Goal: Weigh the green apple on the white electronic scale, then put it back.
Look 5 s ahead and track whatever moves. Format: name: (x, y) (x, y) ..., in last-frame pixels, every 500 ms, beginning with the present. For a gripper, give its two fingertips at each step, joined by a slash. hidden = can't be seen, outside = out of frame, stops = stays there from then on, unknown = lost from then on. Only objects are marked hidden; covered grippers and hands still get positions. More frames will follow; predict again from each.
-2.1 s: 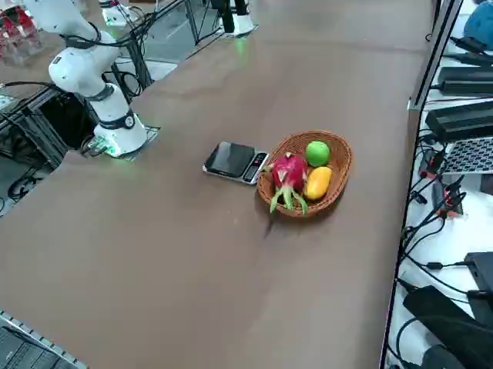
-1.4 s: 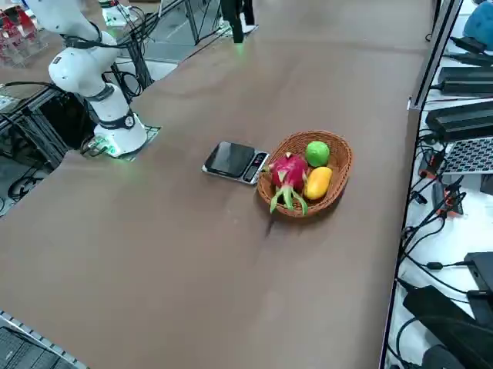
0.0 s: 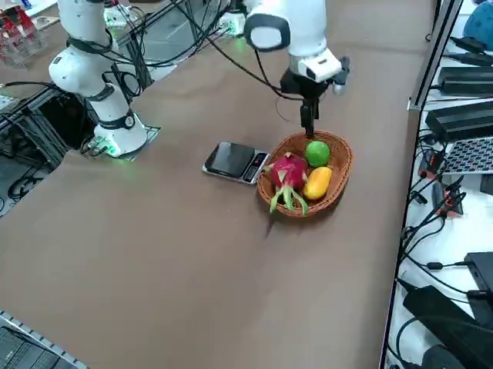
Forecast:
green apple: (317, 154) (317, 154) (317, 154) (317, 154) (317, 154) (317, 153) (317, 148) (304, 143) (277, 138) (249, 132) (234, 136)
gripper: (310, 137)/(315, 118) (318, 145)/(322, 126) (320, 153)/(323, 135) (321, 157)/(323, 140) (319, 162)/(321, 144) (316, 165)/(318, 148) (317, 163)/(319, 149) (308, 141)/(311, 127) (280, 122)/(284, 109) (244, 130)/(250, 117) (229, 148)/(235, 134)

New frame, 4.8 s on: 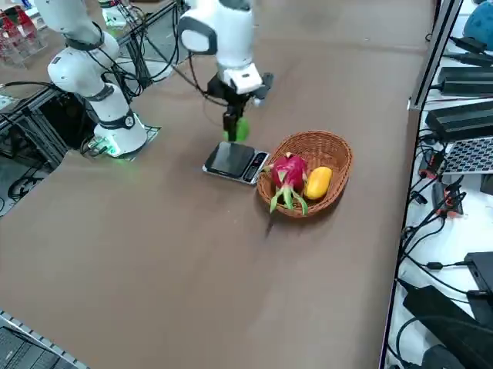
green apple: (236, 130) (232, 142) (230, 148) stops
gripper: (232, 140)/(239, 127) (228, 153)/(234, 140) (229, 159)/(235, 146) (228, 161)/(235, 146) (231, 156)/(239, 139) (235, 130)/(244, 112) (234, 88)/(245, 70) (224, 56)/(236, 39) (216, 42)/(228, 26) (219, 48)/(231, 31) (236, 86)/(246, 68)

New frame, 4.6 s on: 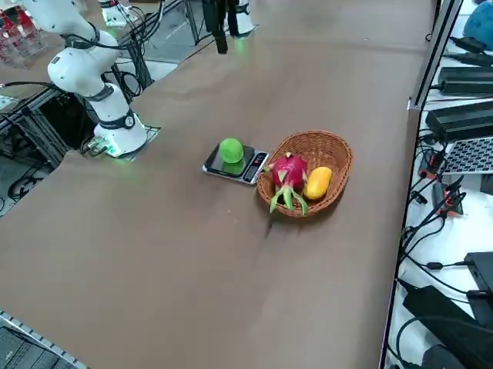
green apple: (231, 151) (231, 151) (231, 151) (231, 151) (231, 151) (231, 151) (231, 151) (233, 151) (246, 149) (271, 145) (296, 140)
gripper: (223, 53)/(234, 36) (237, 98)/(247, 80) (233, 129)/(242, 111) (231, 146)/(239, 127) (228, 155)/(236, 136) (228, 158)/(236, 140) (228, 162)/(236, 143) (230, 160)/(235, 147) (239, 155)/(244, 141) (264, 135)/(269, 122) (296, 145)/(299, 131)

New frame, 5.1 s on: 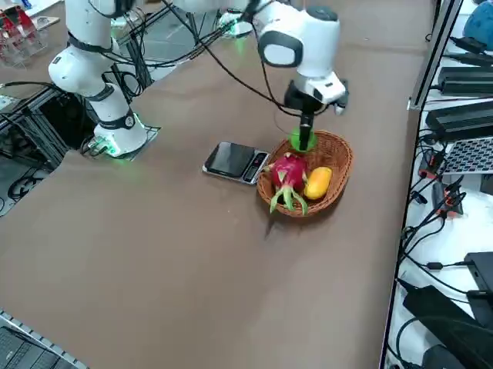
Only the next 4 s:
green apple: (303, 139) (309, 144) (316, 149) (319, 151) (322, 151) stops
gripper: (302, 148)/(304, 134) (313, 158)/(314, 144) (316, 162)/(317, 147) (325, 143)/(327, 124) (312, 85)/(316, 67) (278, 40)/(288, 23) (249, 27)/(260, 12) (233, 36)/(245, 20) (231, 35)/(241, 19)

